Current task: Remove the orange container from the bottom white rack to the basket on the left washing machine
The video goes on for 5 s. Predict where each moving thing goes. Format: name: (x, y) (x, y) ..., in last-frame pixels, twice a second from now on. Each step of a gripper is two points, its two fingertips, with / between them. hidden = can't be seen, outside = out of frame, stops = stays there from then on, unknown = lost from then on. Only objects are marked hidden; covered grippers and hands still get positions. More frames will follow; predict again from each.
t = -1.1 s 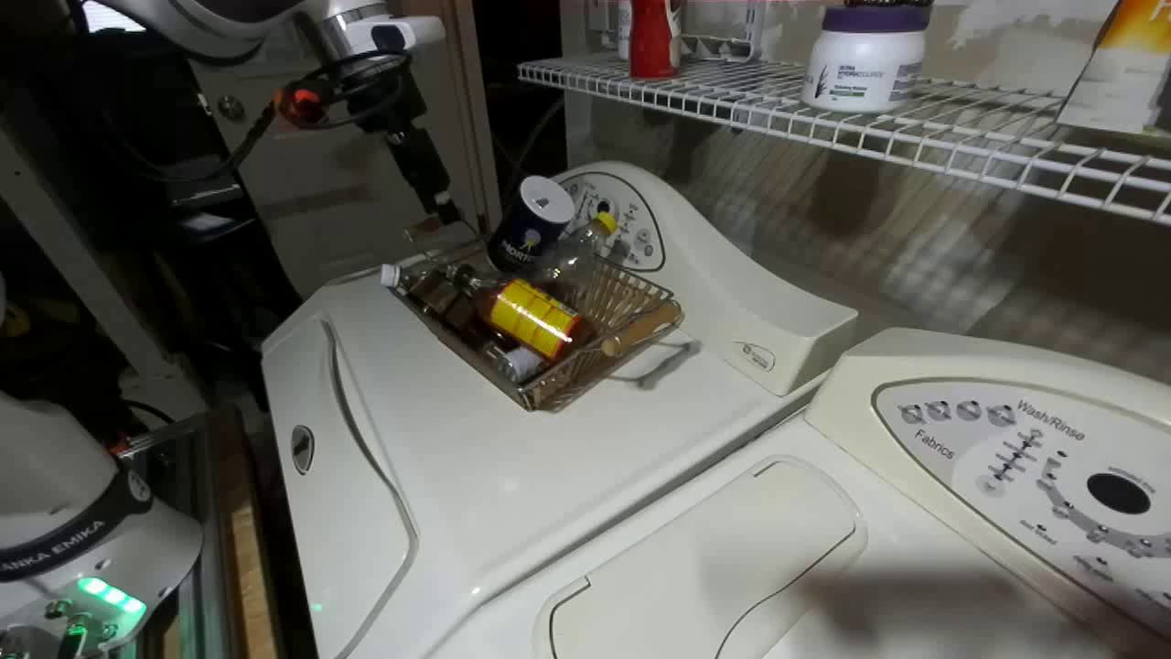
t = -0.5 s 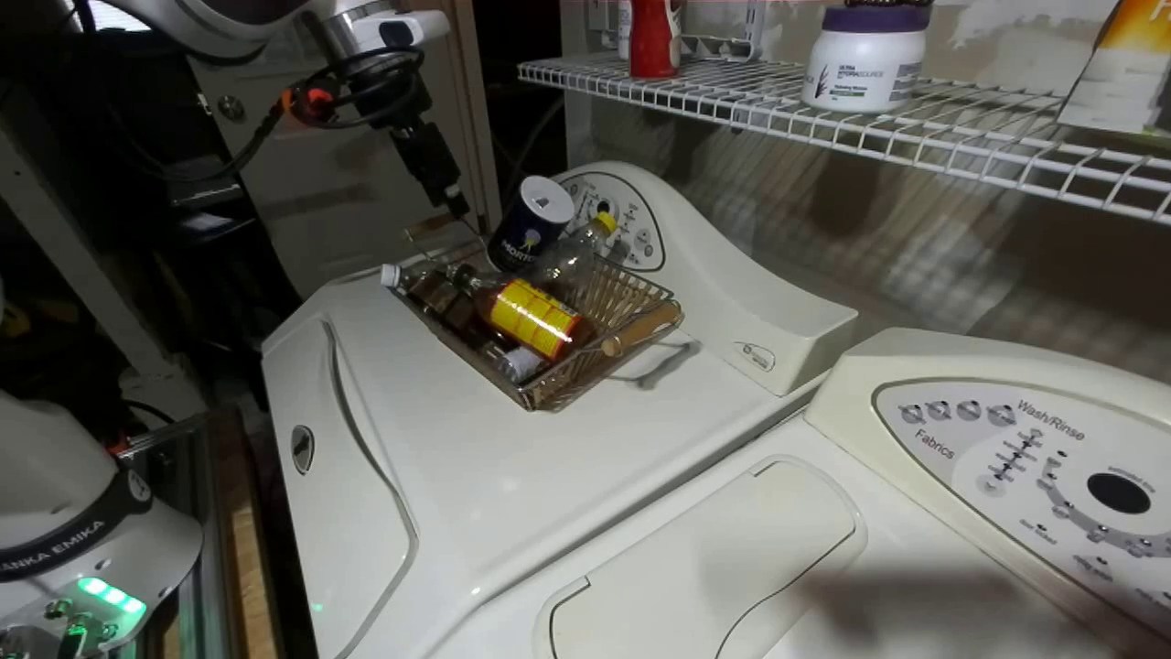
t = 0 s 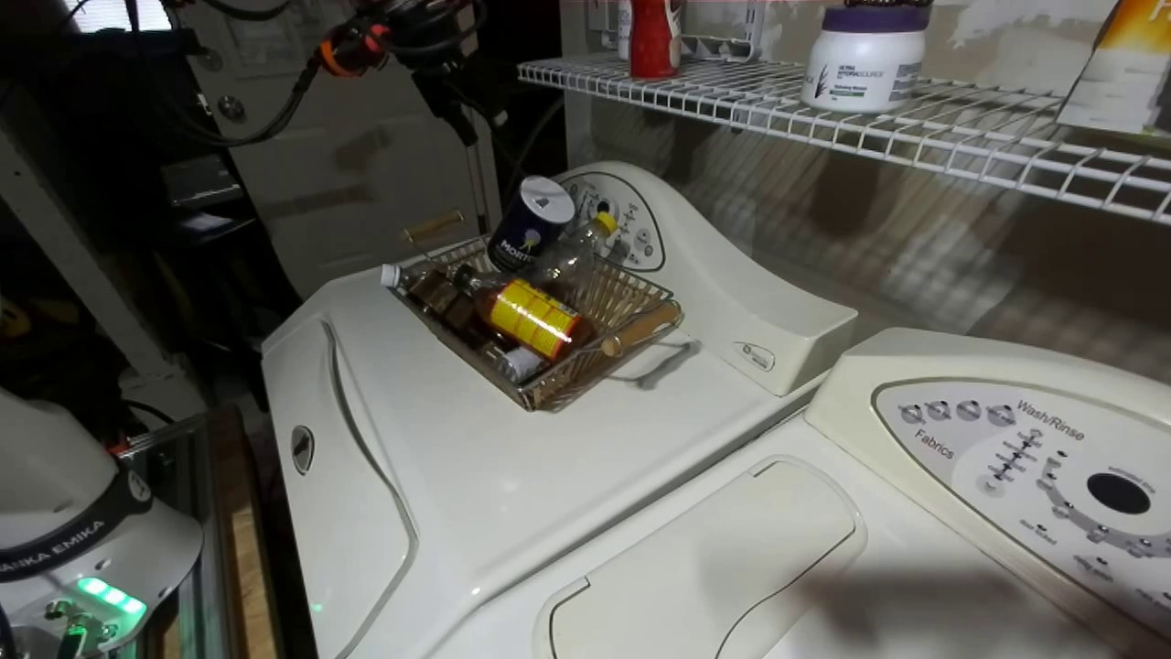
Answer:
gripper: (507, 143)/(473, 144) (530, 79)/(493, 86) (559, 40)/(520, 49) (602, 6)/(560, 16) outside outside outside outside outside outside outside

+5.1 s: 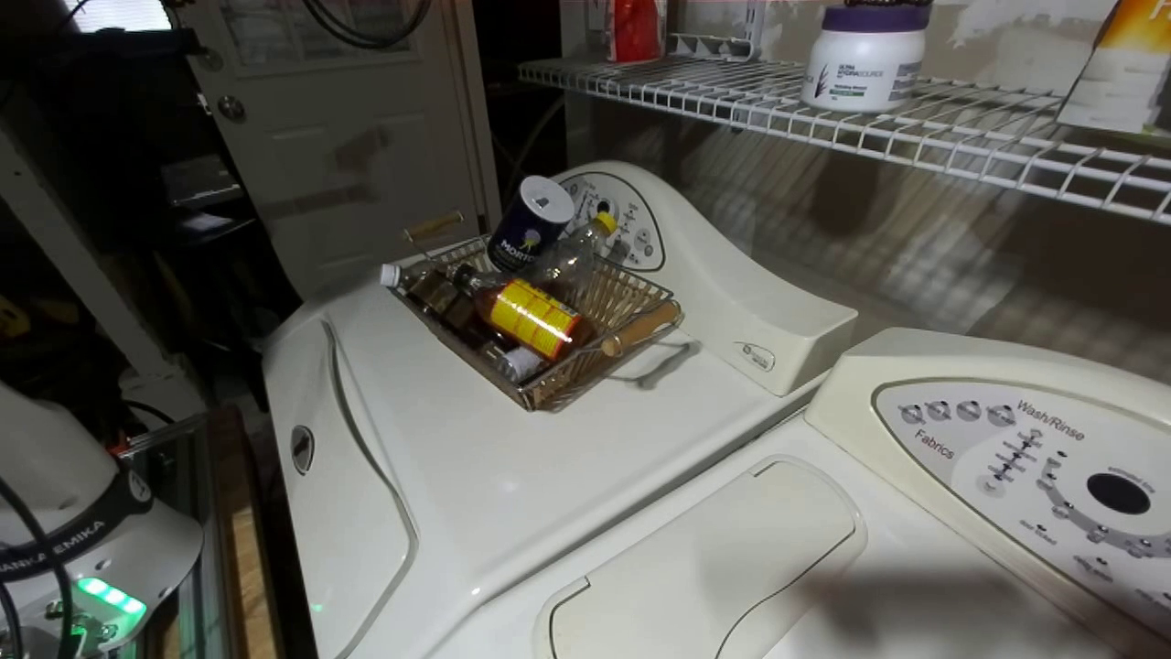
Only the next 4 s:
orange plastic container: (635, 13) (618, 78) (601, 142) (590, 202) (604, 240) (606, 273) (592, 292) stops
gripper: outside (604, 18)/(590, 20) (568, 120)/(566, 111) (586, 175)/(583, 158) (602, 223)/(598, 202) (606, 257)/(602, 231) (603, 265)/(599, 230) (587, 240)/(586, 208) (538, 222)/(543, 201)

